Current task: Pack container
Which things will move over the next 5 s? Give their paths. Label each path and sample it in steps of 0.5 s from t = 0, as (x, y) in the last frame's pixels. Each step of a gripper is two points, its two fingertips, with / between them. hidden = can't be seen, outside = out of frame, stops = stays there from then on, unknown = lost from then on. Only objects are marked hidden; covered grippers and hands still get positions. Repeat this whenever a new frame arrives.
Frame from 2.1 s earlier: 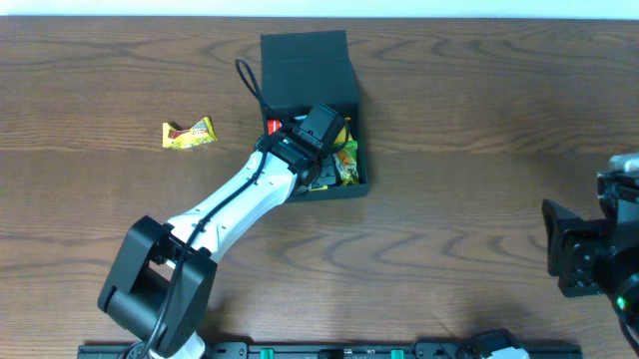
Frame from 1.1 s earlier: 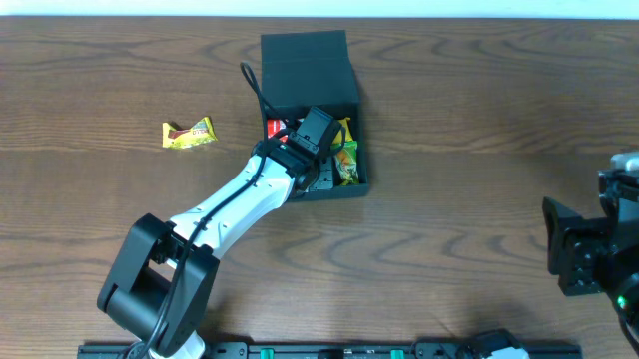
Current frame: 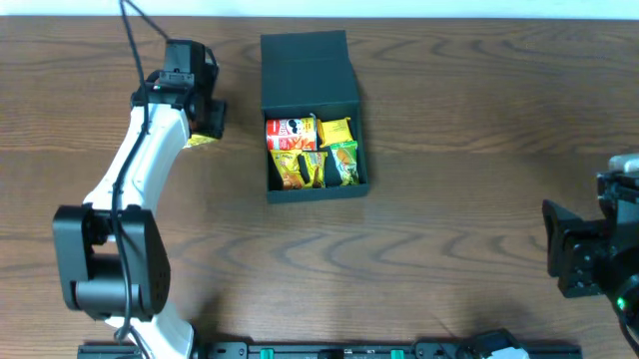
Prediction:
yellow snack packet: (189, 134) (189, 134) (186, 134) (184, 134) (182, 134) (182, 139) (187, 141) (230, 141) (309, 147) (334, 173) (332, 176)
robot's left gripper: (180, 112)/(214, 122) (176, 103)/(207, 131) (179, 111)/(202, 142) (165, 114)/(188, 140) (181, 127)/(194, 140) (183, 132)/(194, 138) (195, 138)/(197, 138) (212, 112)/(214, 112) (322, 114)/(323, 114) (326, 155)/(327, 154) (326, 163)/(327, 163)

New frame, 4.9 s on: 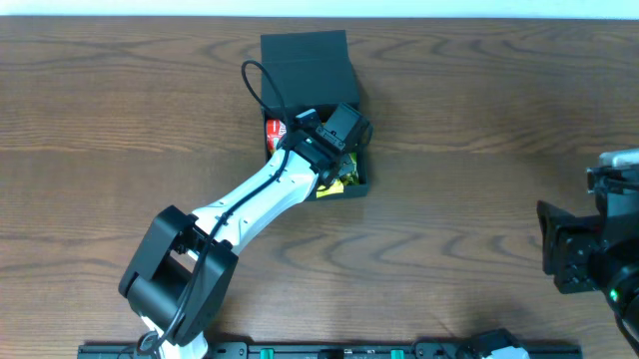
yellow snack packet: (332, 177) (332, 172) (332, 170) (331, 168) stops
robot's left gripper: (324, 165)/(324, 164) (330, 155)/(331, 155) (328, 160)/(328, 160) (316, 173)/(351, 166) (321, 162)/(362, 156) (340, 113)/(341, 113) (220, 81)/(221, 80) (244, 110)/(244, 110) (259, 95)/(259, 95) (259, 88)/(259, 88) (254, 81)/(254, 80)
robot's right gripper: (540, 205)/(594, 199) (540, 205)/(594, 199) (540, 204)/(593, 198) (539, 203)/(593, 197) (539, 203)/(592, 197) (553, 206)/(587, 202) (447, 115)/(447, 115) (401, 95)/(401, 95) (359, 100)/(359, 100) (341, 85)/(341, 85) (334, 75)/(334, 75)

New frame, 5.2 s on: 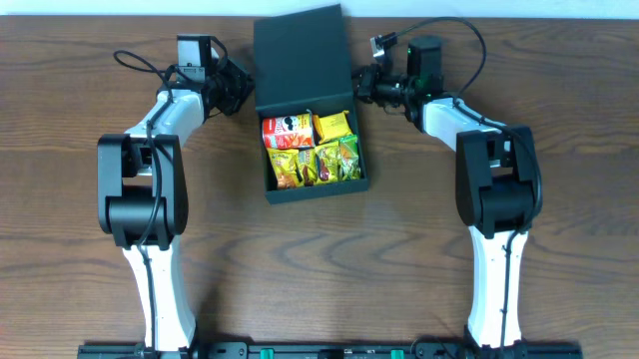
dark green box with hinged lid: (310, 105) (312, 115) (313, 108) (315, 102) (315, 98) (314, 99) (313, 100) (313, 112) (312, 132) (312, 143) (312, 154)
robot's left gripper: (255, 81)/(255, 80) (254, 81)/(254, 81) (252, 84)/(252, 83) (258, 63)/(258, 62) (264, 49)/(264, 49) (271, 51)/(271, 50) (277, 47)/(277, 47) (280, 45)/(280, 45) (276, 55)/(276, 55) (276, 55)/(276, 55) (248, 60)/(248, 59)
robot's right gripper: (337, 82)/(337, 82) (345, 84)/(345, 84) (347, 80)/(347, 80) (346, 81)/(346, 81) (350, 76)/(350, 76) (350, 69)/(350, 69) (352, 68)/(352, 68) (356, 66)/(356, 66) (356, 72)/(356, 72) (356, 70)/(356, 70) (374, 61)/(374, 61)

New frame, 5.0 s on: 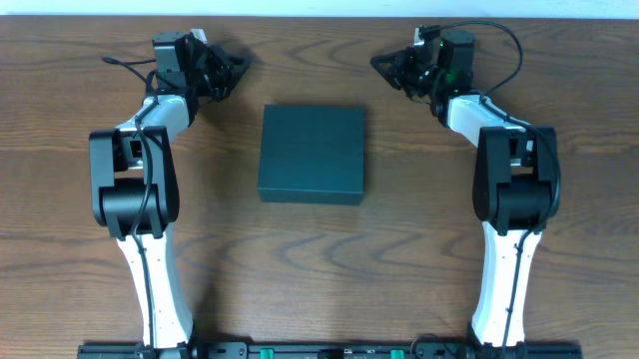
robot's left gripper: (248, 60)/(248, 59) (205, 57)/(206, 57) (197, 176)/(198, 176) (178, 201)/(227, 198) (170, 206)/(221, 201) (151, 218)/(205, 215) (165, 223)/(215, 222) stops
robot's right gripper: (374, 61)/(374, 61) (408, 52)/(408, 52) (449, 186)/(449, 186) (428, 224)/(483, 206) (428, 224)/(483, 206) (428, 224)/(483, 207) (427, 224)/(483, 207) (427, 224)/(483, 207) (427, 224)/(483, 207) (447, 210)/(508, 202) (441, 233)/(493, 232)

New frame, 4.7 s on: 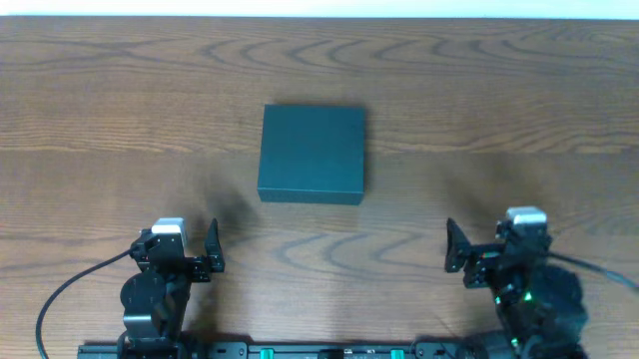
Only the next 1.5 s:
robot's right gripper: (451, 221)/(509, 218) (439, 235)/(489, 235) stops

